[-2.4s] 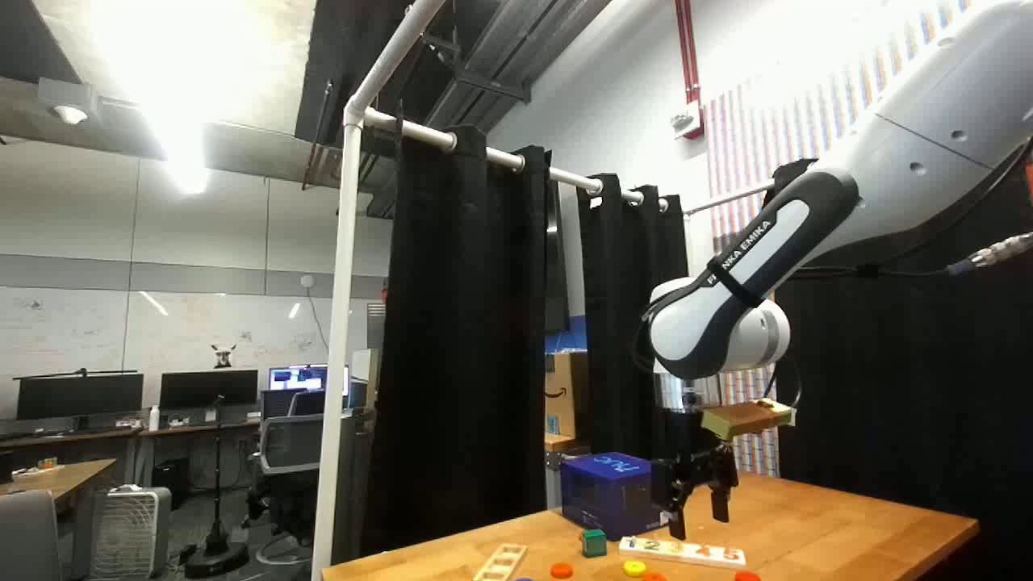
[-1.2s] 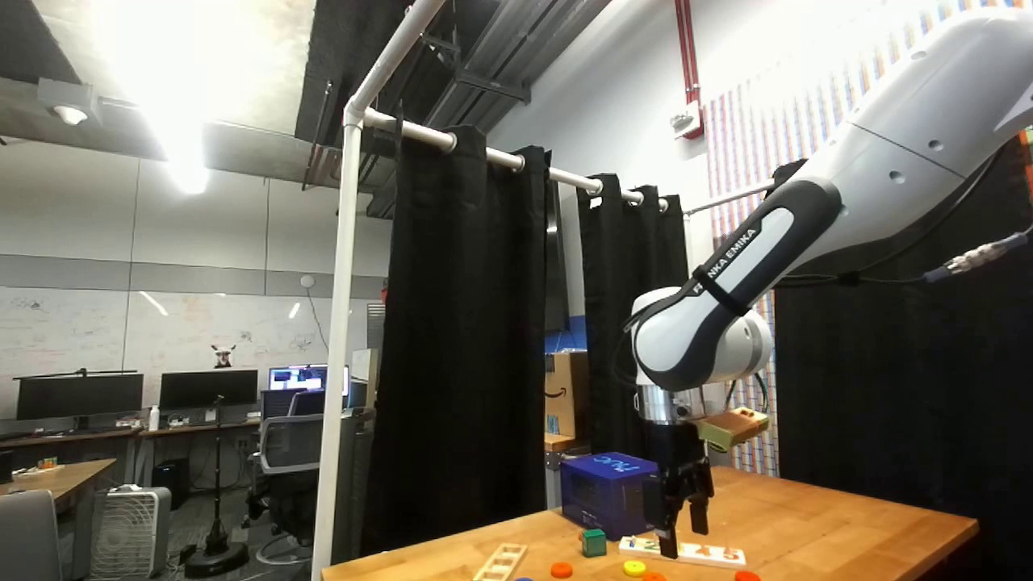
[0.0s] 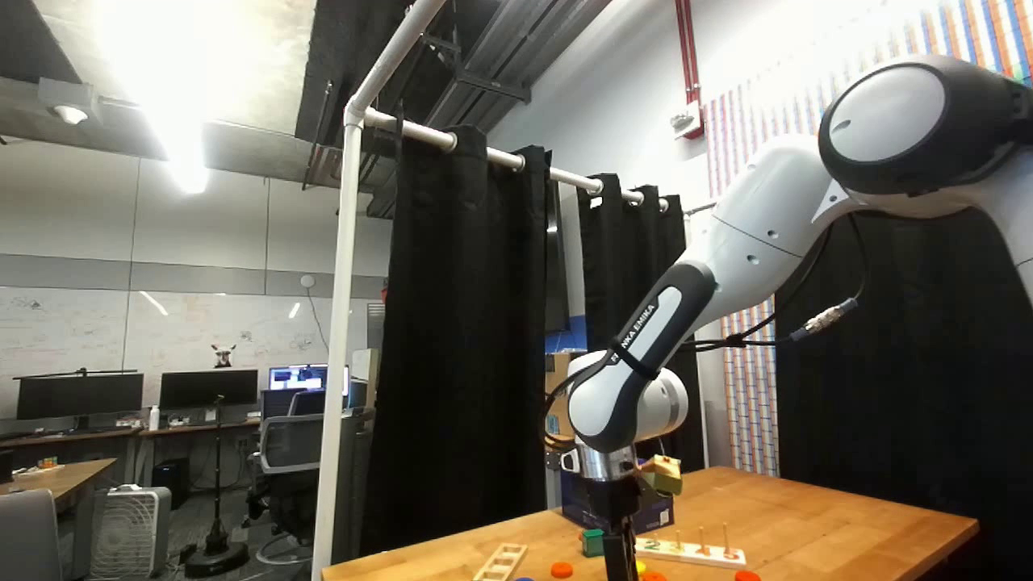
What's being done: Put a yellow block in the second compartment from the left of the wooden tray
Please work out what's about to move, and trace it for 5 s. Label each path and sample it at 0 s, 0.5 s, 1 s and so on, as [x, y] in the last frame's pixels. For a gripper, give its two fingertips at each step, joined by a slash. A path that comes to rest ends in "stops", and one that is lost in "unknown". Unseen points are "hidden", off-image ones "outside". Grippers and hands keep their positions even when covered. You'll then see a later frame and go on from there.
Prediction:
yellow block: hidden hidden hidden hidden hidden [594, 576] [558, 555] [528, 549] [502, 559] [490, 567] [486, 571]
gripper: [632, 579]/outside outside outside outside outside outside [563, 552]/[561, 561] [534, 544]/[531, 553] [506, 556]/[503, 565] [494, 565]/[490, 574] [494, 569]/[490, 577]

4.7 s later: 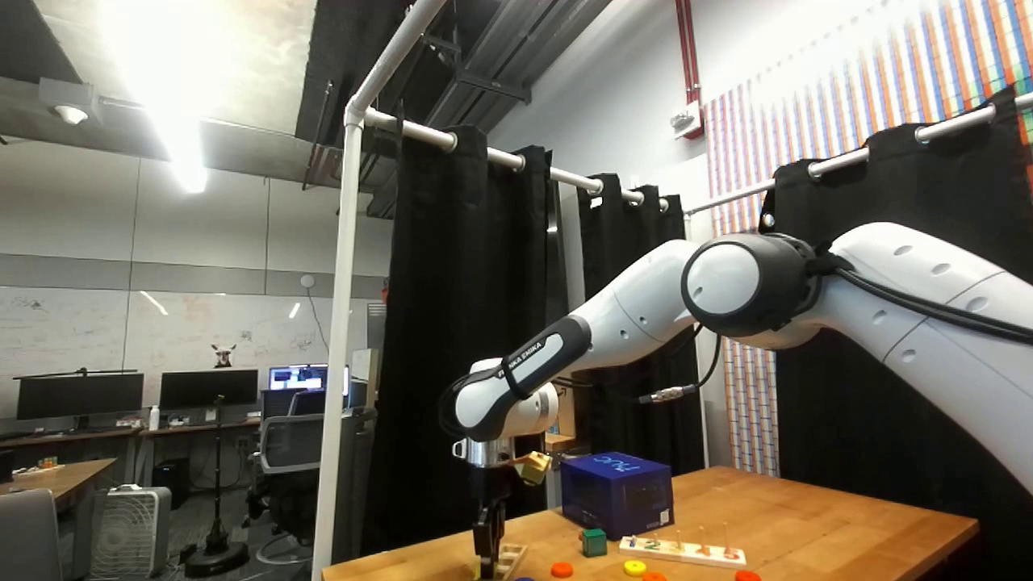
gripper: [493, 567]/[489, 575] [495, 569]/[490, 577] [495, 567]/[490, 575] [498, 570]/[492, 579] [501, 557]/[486, 573] [495, 535]/[477, 551] [521, 500]/[494, 516] [573, 524]/[537, 540] [651, 575]/outside outside [732, 547]/[689, 563]

